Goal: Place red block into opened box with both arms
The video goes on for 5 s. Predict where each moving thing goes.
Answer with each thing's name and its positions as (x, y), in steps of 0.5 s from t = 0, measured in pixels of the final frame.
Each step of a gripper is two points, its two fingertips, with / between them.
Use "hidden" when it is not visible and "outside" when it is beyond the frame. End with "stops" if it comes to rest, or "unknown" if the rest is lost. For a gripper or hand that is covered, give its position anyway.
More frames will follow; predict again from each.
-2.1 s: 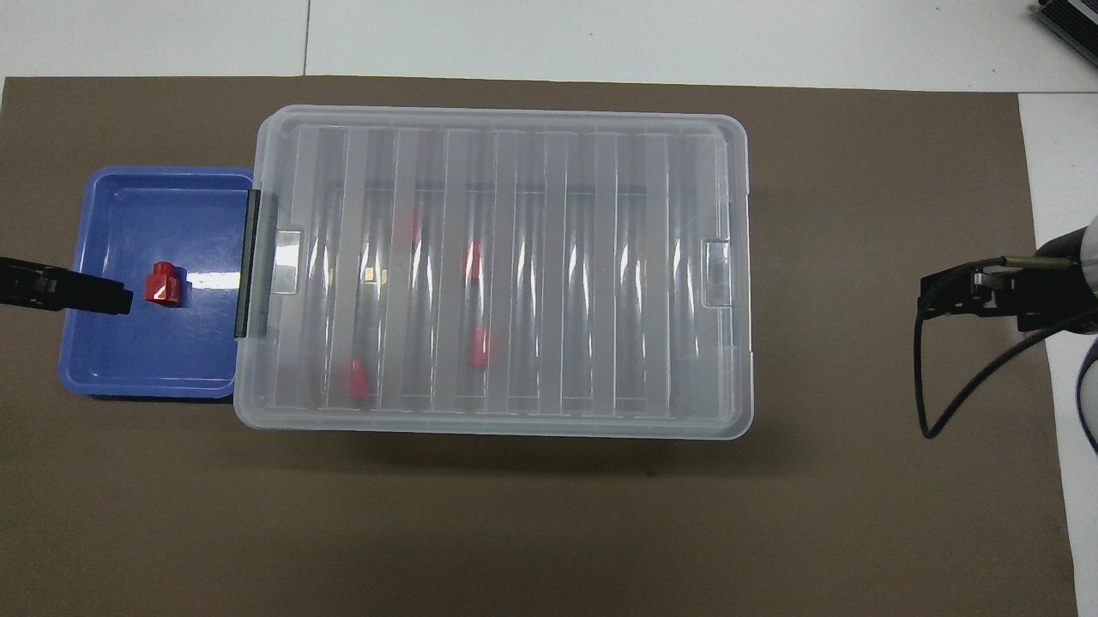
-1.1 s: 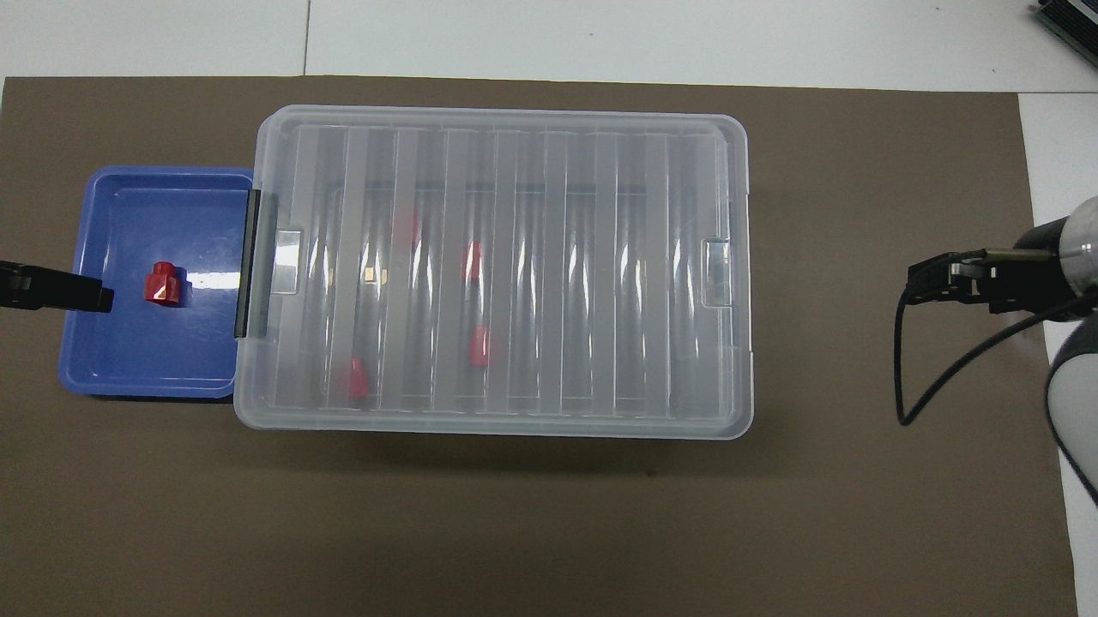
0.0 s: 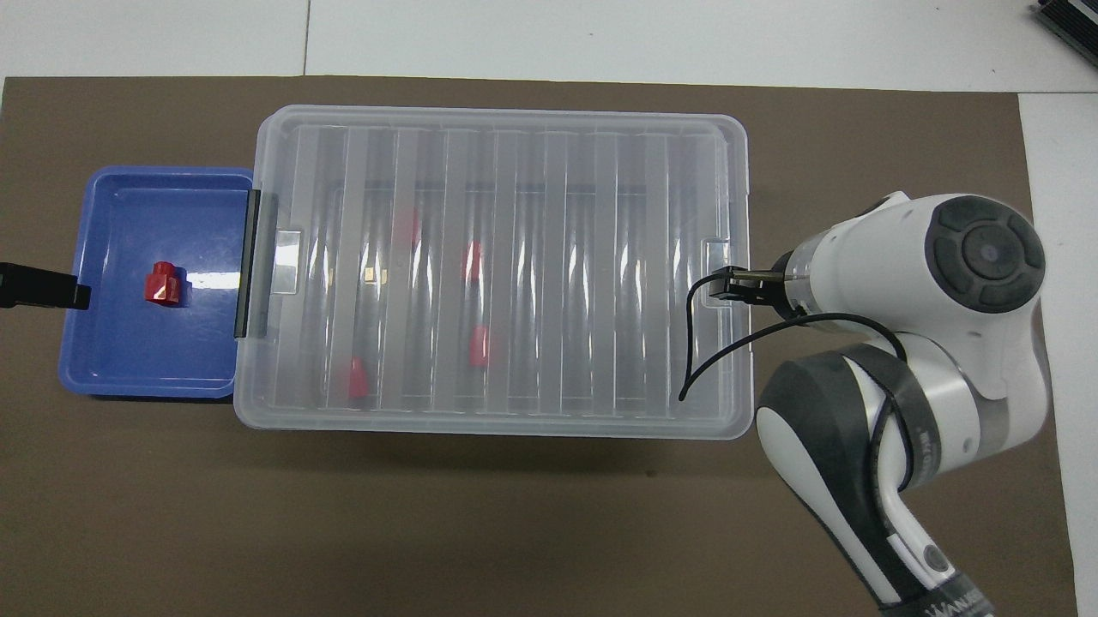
clear ribbed plastic lid: (499, 269) (508, 269) (576, 269) (649, 270) (672, 271) (679, 271) (686, 271) stops
red block: (163, 284) (163, 284) (163, 284) (163, 284) (163, 284) (163, 284) (163, 284) (163, 284) (161, 283) (146, 269) (183, 249)
robot's left gripper: (72, 291)/outside (67, 290)/outside (72, 290)/outside (87, 270)/outside (143, 260)/(72, 264) (164, 263)/(100, 268) (173, 266)/(120, 270) (180, 277)/(131, 281) (171, 280)/(148, 282) (151, 253)/(124, 256) (234, 222)/(207, 232)
robot's right gripper: (788, 303)/(725, 294) (806, 305)/(743, 302) (872, 297)/(809, 299) (954, 291)/(892, 299) (971, 286)/(908, 295) (981, 286)/(917, 295) (992, 288)/(928, 295) (1012, 278)/(942, 285) (1039, 279)/(961, 280) (1051, 279)/(964, 277) (1068, 286)/(977, 284)

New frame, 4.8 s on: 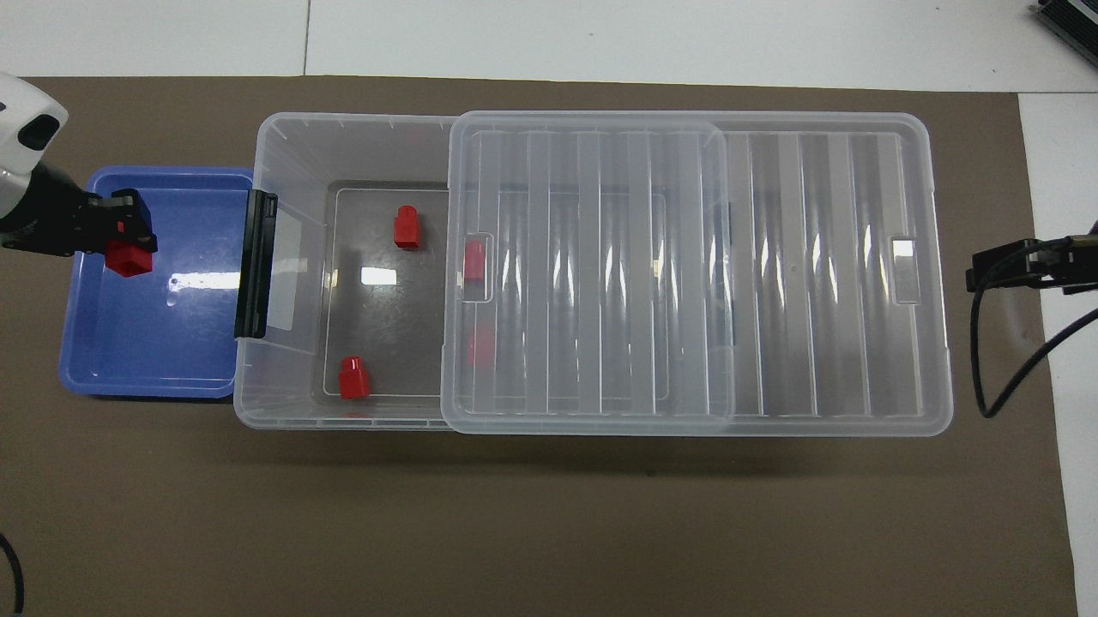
clear ribbed plastic lid: (691, 271) (691, 271) (691, 271) (691, 271) (691, 271) (691, 271) (689, 271) (628, 271) (554, 269) (514, 269) (500, 269)
red block: (129, 252) (279, 245) (364, 259) (372, 282) stops
robot's left gripper: (166, 234)/(139, 242) (325, 209)/(299, 218) (378, 251)/(356, 257) (378, 274)/(357, 279) (376, 254)/(315, 271) (180, 258)/(87, 274) (39, 312)/outside (61, 294)/outside (57, 306)/outside (92, 318)/(3, 324) (87, 324)/outside
robot's right gripper: (1068, 284)/(978, 282) (1067, 288)/(973, 286) (1064, 290)/(971, 288) (1064, 283)/(973, 279) (1033, 271)/(985, 266) (984, 255)/(983, 255) (947, 252)/(947, 252) (872, 260)/(871, 260) (795, 268)/(795, 268) (761, 275)/(760, 275) (765, 274)/(756, 275)

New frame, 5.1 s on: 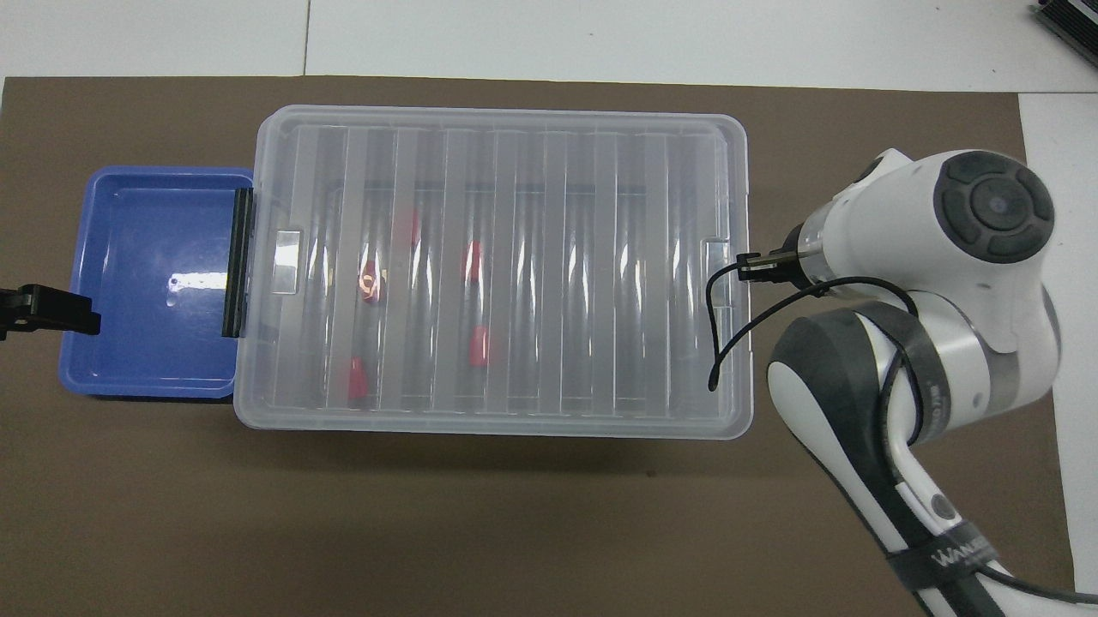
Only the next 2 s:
robot's right gripper: (783, 270)/(759, 272) (947, 276)/(865, 267) (1046, 295)/(953, 278) (1045, 287)/(949, 272) (1040, 289)/(945, 276)

